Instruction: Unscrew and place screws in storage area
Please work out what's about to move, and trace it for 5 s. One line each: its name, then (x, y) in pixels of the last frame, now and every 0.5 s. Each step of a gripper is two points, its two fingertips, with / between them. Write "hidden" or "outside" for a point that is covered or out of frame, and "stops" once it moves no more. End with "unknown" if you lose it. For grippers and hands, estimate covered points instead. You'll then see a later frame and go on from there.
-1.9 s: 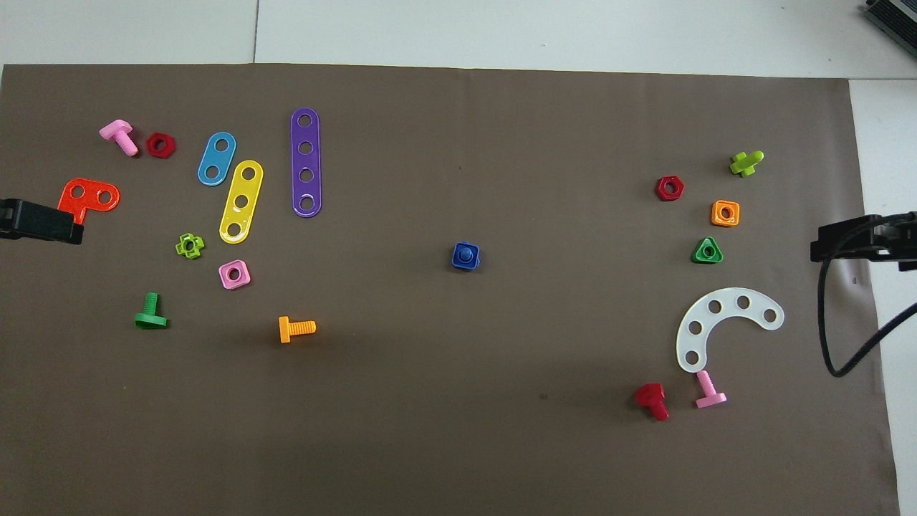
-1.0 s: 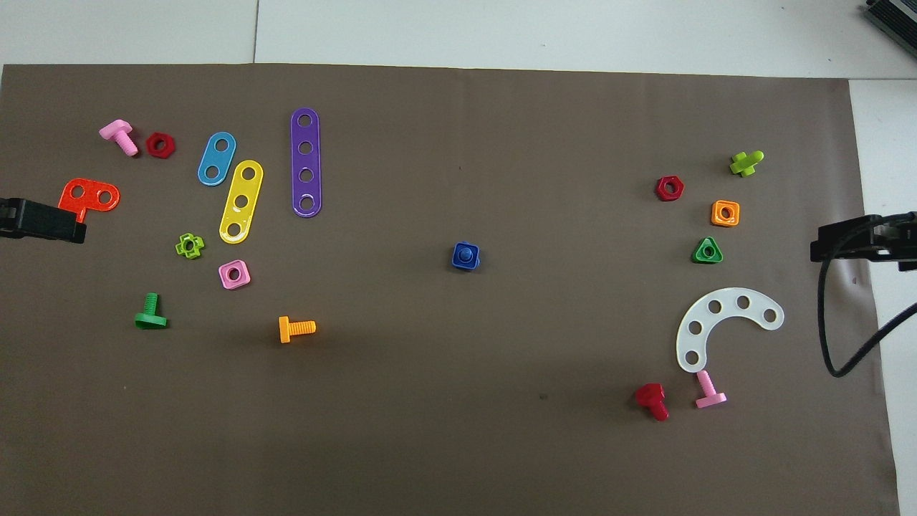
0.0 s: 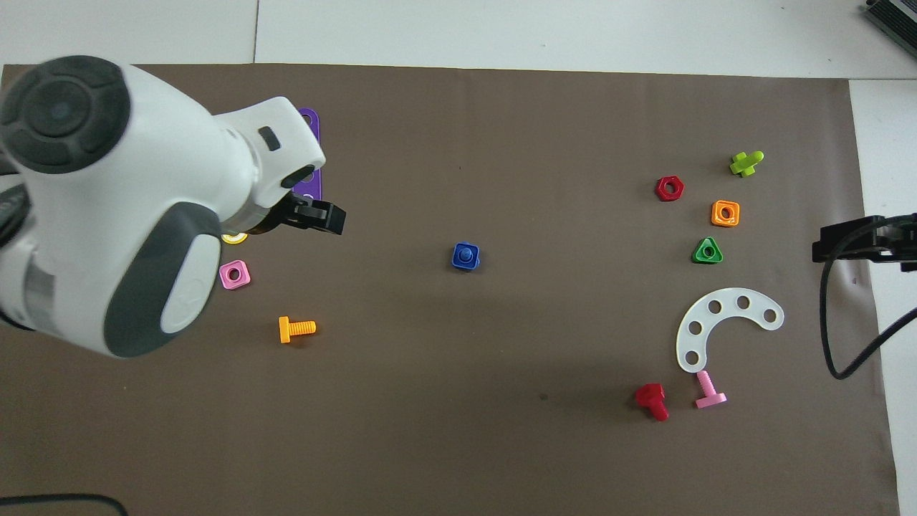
blue square nut: (466, 255) (466, 255) (466, 255) (466, 255) hidden hidden hidden hidden hidden hidden (351, 235)
robot's left gripper: (315, 220)/(253, 206) (431, 230)/(375, 217) (479, 245)/(427, 233) (484, 246)/(435, 235) (482, 253)/(437, 243) (481, 254)/(442, 245) (479, 251)/(446, 244) (475, 247)/(452, 243) (480, 240)/(455, 235) (472, 234)/(447, 230) (400, 233)/(374, 229)

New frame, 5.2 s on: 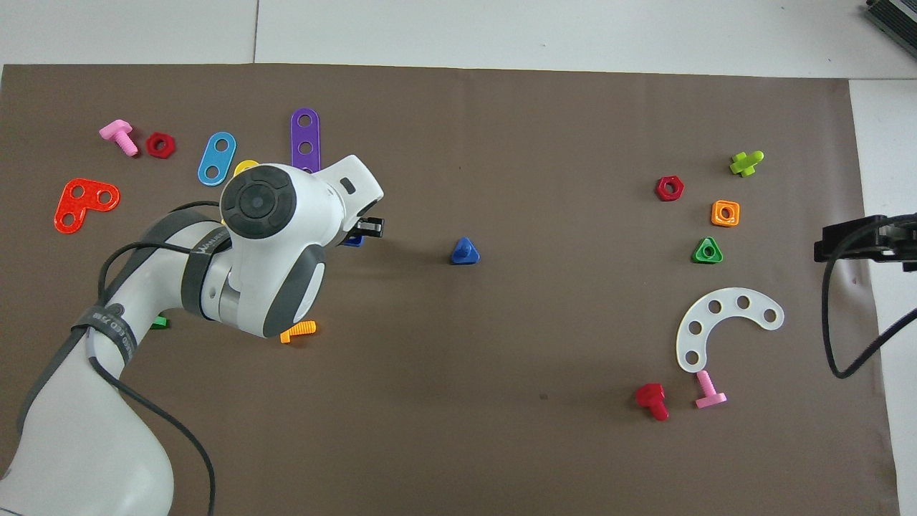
blue square nut: (351, 235) (299, 244) (292, 252) stops
blue triangular-head screw: (464, 254) (464, 254) (464, 254) (464, 254) hidden hidden hidden (525, 219) (629, 214) (653, 239) (659, 245)
robot's left gripper: (364, 226)/(339, 223) (303, 236)/(279, 234) (303, 241)/(258, 237) (242, 241)/(184, 233) (110, 204)/(32, 194) (66, 215)/outside (71, 227)/outside stops
robot's right gripper: (906, 260)/(823, 251) (853, 239)/(772, 235) (660, 219)/(592, 215) (519, 234)/(465, 232) (488, 252)/(439, 253) (484, 251)/(452, 251) (474, 252)/(464, 252) (535, 216)/(523, 215) (656, 214)/(645, 215) (670, 243)/(660, 243) (697, 220)/(651, 222)

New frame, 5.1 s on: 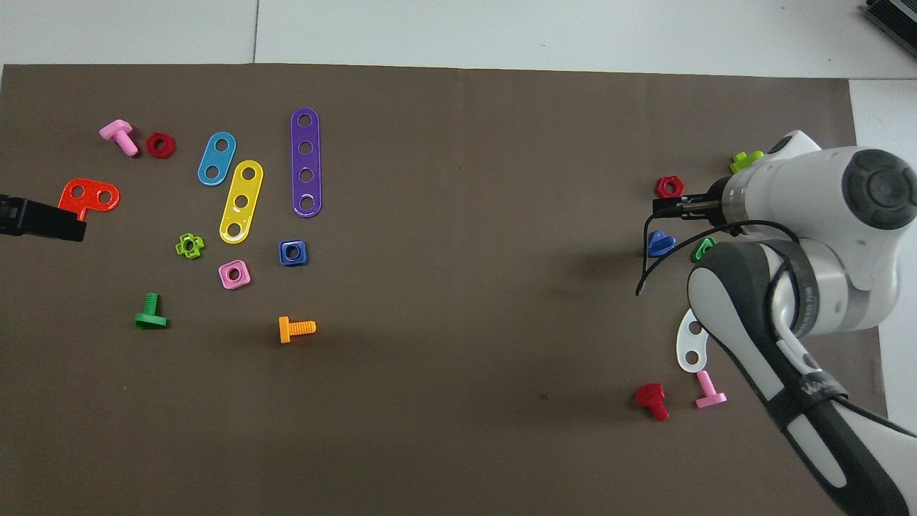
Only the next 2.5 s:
robot's right gripper: (715, 207)/(660, 209) (837, 198)/(762, 196) outside/(867, 235) outside/(862, 235) outside/(842, 236) outside/(839, 238)

